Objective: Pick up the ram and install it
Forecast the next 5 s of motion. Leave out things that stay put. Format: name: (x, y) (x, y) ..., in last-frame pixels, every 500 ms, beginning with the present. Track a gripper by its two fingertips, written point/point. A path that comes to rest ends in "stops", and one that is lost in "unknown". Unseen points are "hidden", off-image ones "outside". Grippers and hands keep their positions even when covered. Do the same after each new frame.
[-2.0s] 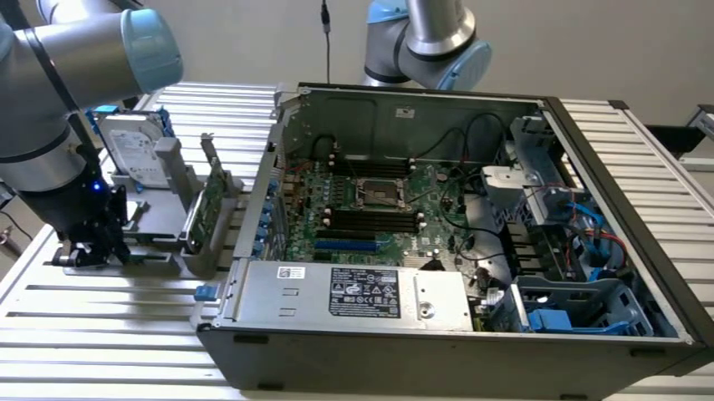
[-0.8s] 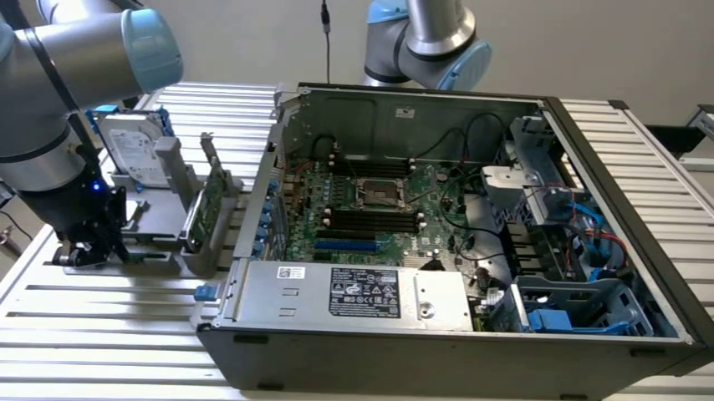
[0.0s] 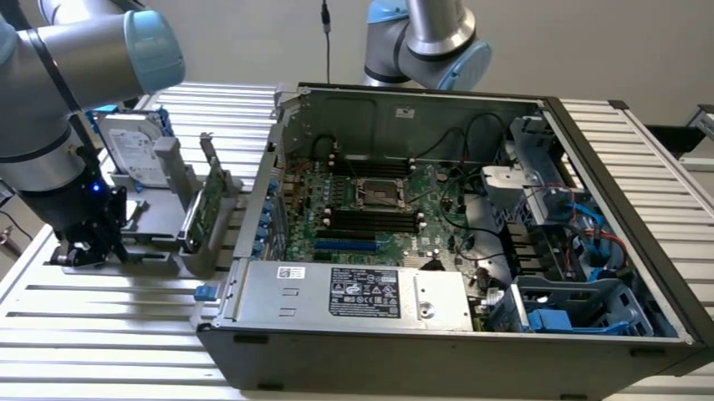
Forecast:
green RAM stick: (115, 256) (114, 256) (114, 255) (113, 254) (109, 251) (97, 244) (90, 236) (91, 226) (91, 216) (91, 206) (100, 199)
gripper: (118, 259)/(117, 261) (118, 258)/(116, 261) (117, 258)/(116, 260) (116, 256)/(115, 259) (114, 253)/(112, 255) (109, 247)/(108, 249) (102, 237)/(100, 239) (94, 226)/(92, 229) (90, 215)/(88, 217) (90, 205)/(88, 207) (101, 200)/(99, 202)

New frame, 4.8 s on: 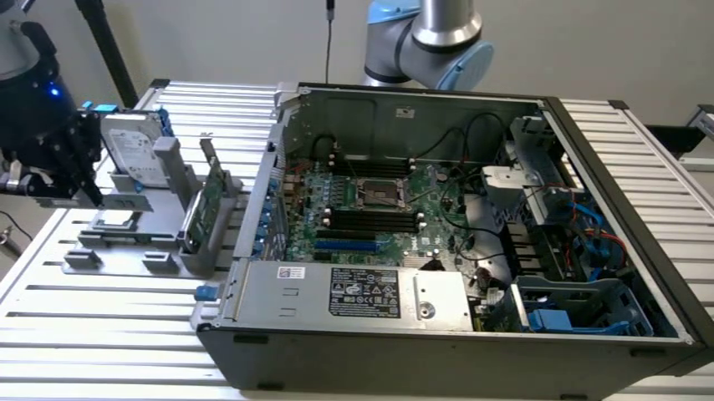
green RAM stick: (91, 200) (113, 196) (126, 190) (140, 182) (154, 170) (173, 167) (192, 163) (211, 159) (230, 155) (255, 155) (277, 155)
gripper: (94, 201)/(92, 204) (111, 198)/(110, 201) (127, 192)/(126, 194) (142, 181)/(140, 184) (157, 169)/(155, 171) (173, 159)/(172, 161) (192, 154)/(191, 157) (213, 155)/(212, 157) (234, 155)/(234, 157) (255, 155)/(255, 157) (277, 156)/(276, 158)

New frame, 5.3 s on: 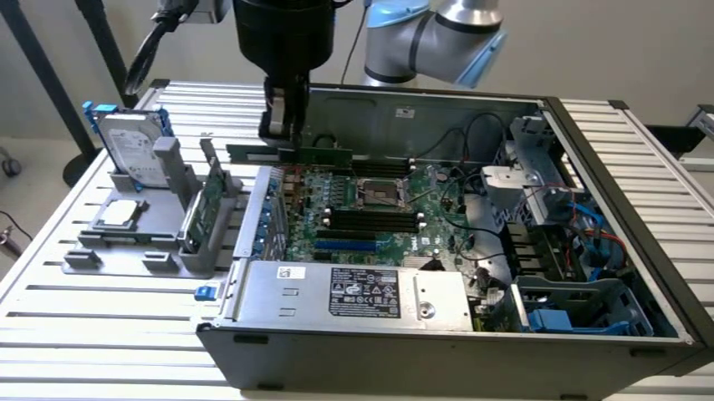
green RAM stick: (290, 156) (312, 159) (330, 162) (343, 163) (353, 161) (359, 156) (365, 152) (371, 150) (375, 151) (378, 154) (379, 157)
gripper: (289, 157)/(289, 159) (310, 160)/(310, 162) (330, 165)/(330, 167) (343, 167)/(343, 169) (351, 163)/(351, 165) (357, 157)/(357, 159) (363, 152)/(363, 154) (370, 150)/(370, 152) (373, 153)/(373, 155) (375, 155)/(375, 157) (376, 158)/(376, 160)

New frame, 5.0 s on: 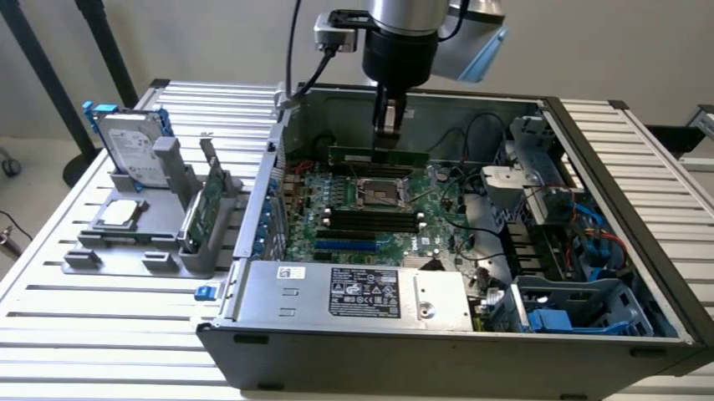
green RAM stick: (379, 157) (381, 160) (382, 162) (382, 162) (382, 163) (382, 164) (382, 168) (380, 172) (378, 177) (378, 182) (377, 188)
gripper: (376, 158)/(376, 160) (379, 161)/(379, 162) (380, 162)/(380, 163) (380, 162)/(380, 163) (380, 162)/(380, 163) (379, 164)/(379, 166) (379, 169)/(378, 171) (377, 174)/(377, 176) (376, 178)/(375, 180) (375, 183)/(375, 185) (374, 189)/(374, 190)

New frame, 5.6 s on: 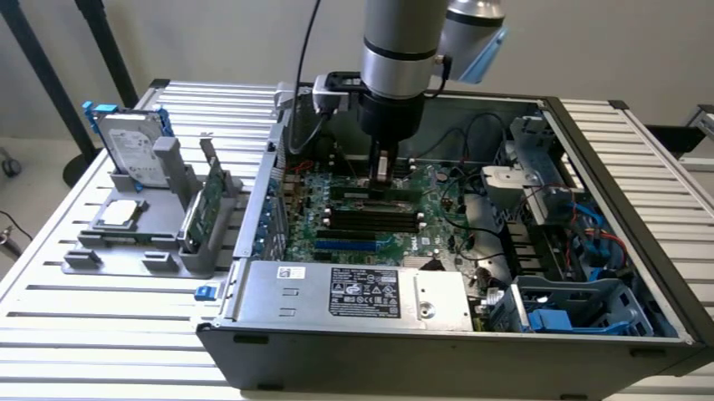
green RAM stick: (376, 194) (376, 200) (376, 205) (375, 209) stops
gripper: (374, 195)/(374, 197) (374, 201)/(373, 203) (373, 206)/(373, 207) (373, 209)/(373, 211) stops

